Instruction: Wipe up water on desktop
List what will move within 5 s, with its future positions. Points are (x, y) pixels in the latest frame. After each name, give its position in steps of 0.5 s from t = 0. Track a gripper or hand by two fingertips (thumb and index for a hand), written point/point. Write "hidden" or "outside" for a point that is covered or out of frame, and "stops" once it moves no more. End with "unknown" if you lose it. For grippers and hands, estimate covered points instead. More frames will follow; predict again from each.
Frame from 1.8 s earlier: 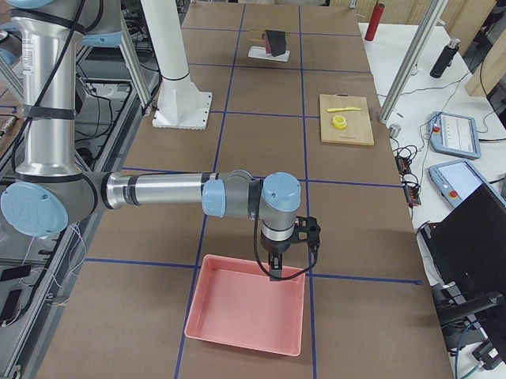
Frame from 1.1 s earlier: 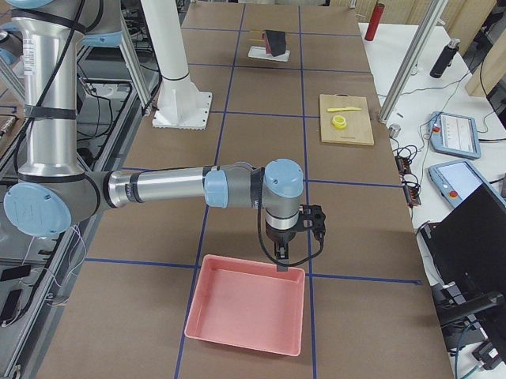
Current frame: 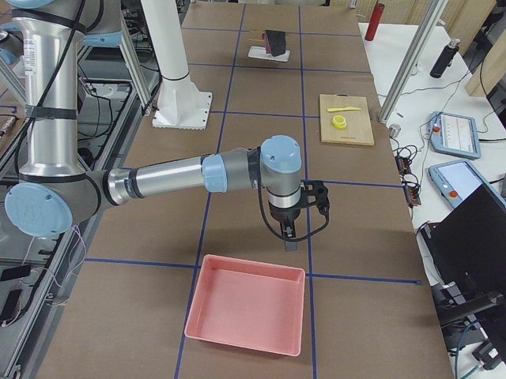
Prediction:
grey and pink cloth: (275, 43) (275, 43) (275, 43) (275, 43) (275, 43) (275, 43) (275, 42) (275, 42) (279, 41) (289, 42) (301, 45)
robot's left gripper: outside outside (292, 0)/(288, 4) (286, 20)/(281, 23) (282, 28)/(279, 30) (280, 31)/(278, 32) (279, 33)/(277, 34) (278, 34)/(278, 34) (279, 33)/(279, 33) (292, 30)/(292, 30) (306, 33)/(306, 33)
robot's right gripper: (285, 221)/(290, 248) (293, 200)/(298, 225) (297, 185)/(299, 208) (296, 182)/(298, 205) (296, 184)/(297, 206) (296, 186)/(298, 208) (296, 186)/(298, 208) (296, 187)/(298, 209) (297, 185)/(298, 206) (301, 165)/(307, 185) (300, 120)/(311, 135)

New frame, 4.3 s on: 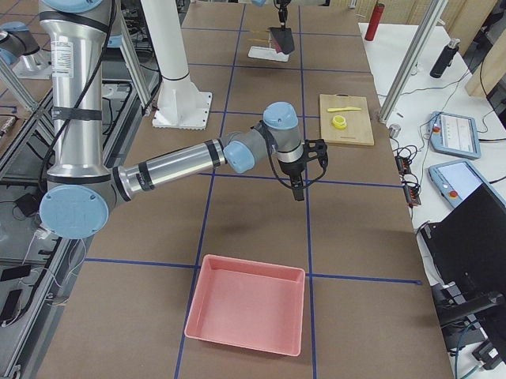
grey and pink cloth: (282, 40) (295, 44) (306, 47) (298, 51) (288, 56) (277, 62) (274, 64) (274, 64) (278, 66) (291, 70) (300, 77)
robot's left gripper: (283, 31)/(283, 31) (301, 30)/(301, 30) (309, 37)/(309, 37) (304, 40)/(304, 40) (293, 44)/(293, 44) (280, 49)/(281, 49) (274, 52)/(274, 52) (273, 53)/(274, 53) (275, 53)/(278, 50) (285, 44)/(287, 41) (296, 24)/(294, 26)
robot's right gripper: (298, 178)/(301, 199) (303, 144)/(312, 162) (291, 102)/(303, 115) (275, 87)/(285, 97) (266, 77)/(275, 86) (265, 76)/(273, 83) (268, 77)/(274, 82) (272, 81)/(273, 81) (280, 80)/(280, 80) (296, 76)/(296, 77) (305, 97)/(305, 97)

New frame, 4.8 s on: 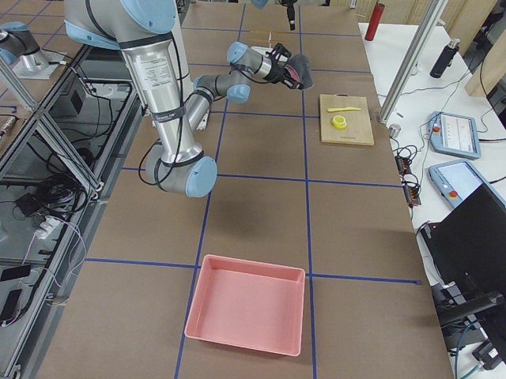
grey and pink cloth: (298, 72) (303, 85) (307, 98) (301, 117) (287, 140) (279, 155) (278, 162) (284, 159) (288, 141) (286, 125) (285, 129)
hand on the left: outside outside (45, 225)/(45, 234) (40, 244)/(39, 249) (30, 279)/(27, 276) (33, 281)/(34, 281) (37, 268)/(45, 272) (21, 272)/(28, 269) (17, 276)/(23, 274) outside outside
hand on the right: outside outside (58, 208)/(63, 213) outside outside outside (54, 268)/(61, 270) (50, 268)/(57, 270) outside outside outside
robot's left gripper: (292, 32)/(292, 32) (299, 9)/(295, 14) outside outside/(281, 0) stops
robot's right gripper: (302, 87)/(302, 87) (307, 109)/(308, 109) (307, 118)/(308, 118) (305, 125)/(305, 125) (287, 151)/(287, 152) (271, 161)/(272, 161) (277, 164)/(278, 164) (284, 162)/(285, 161) (286, 144)/(286, 144) (281, 121)/(281, 121) (277, 129)/(277, 129)

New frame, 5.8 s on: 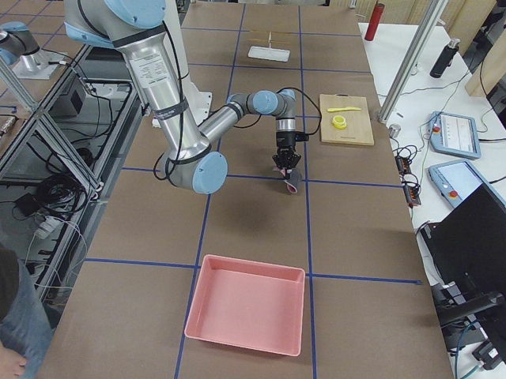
grey and pink cloth: (291, 179) (282, 155) (272, 130) (268, 126) (269, 140) (270, 155) (271, 149) (271, 123) (287, 122) (305, 124) (308, 139)
robot's right gripper: (286, 179)/(287, 179) (278, 155)/(279, 155) (264, 121)/(264, 122) (258, 132)/(258, 132) (264, 159)/(264, 159) (266, 171)/(266, 171) (263, 148)/(264, 148) (264, 124)/(264, 124) (270, 105)/(270, 105) (300, 113)/(300, 113) (301, 143)/(302, 144)

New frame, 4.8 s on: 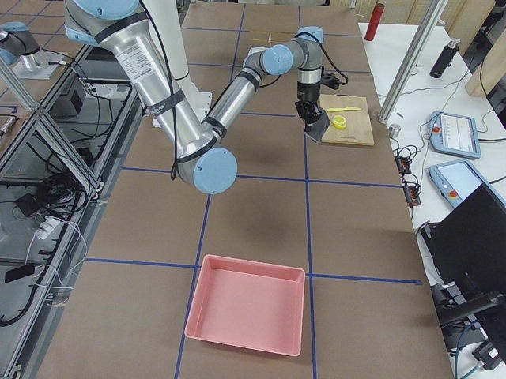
grey and pink cloth: (316, 125) (295, 160) (265, 208) (235, 257) (229, 275) (224, 291) (222, 292) stops
robot's right gripper: (307, 131)/(307, 131) (283, 168)/(283, 168) (243, 216)/(244, 217) (217, 265)/(217, 266) (210, 294)/(211, 295) (206, 298)/(208, 302) (226, 274)/(231, 297) (269, 252)/(269, 281) (279, 251)/(277, 279) (267, 256)/(264, 285) (255, 254)/(253, 283)

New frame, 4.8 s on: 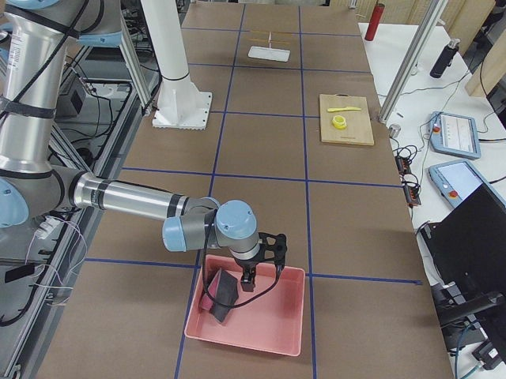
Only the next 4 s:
robot's right gripper: (256, 256)/(253, 285) (253, 253)/(254, 282) (257, 253)/(259, 281) (264, 257)/(268, 286) (265, 257)/(271, 286) (266, 255)/(272, 284) (266, 253)/(271, 282) (263, 250)/(269, 278) (260, 248)/(266, 276)

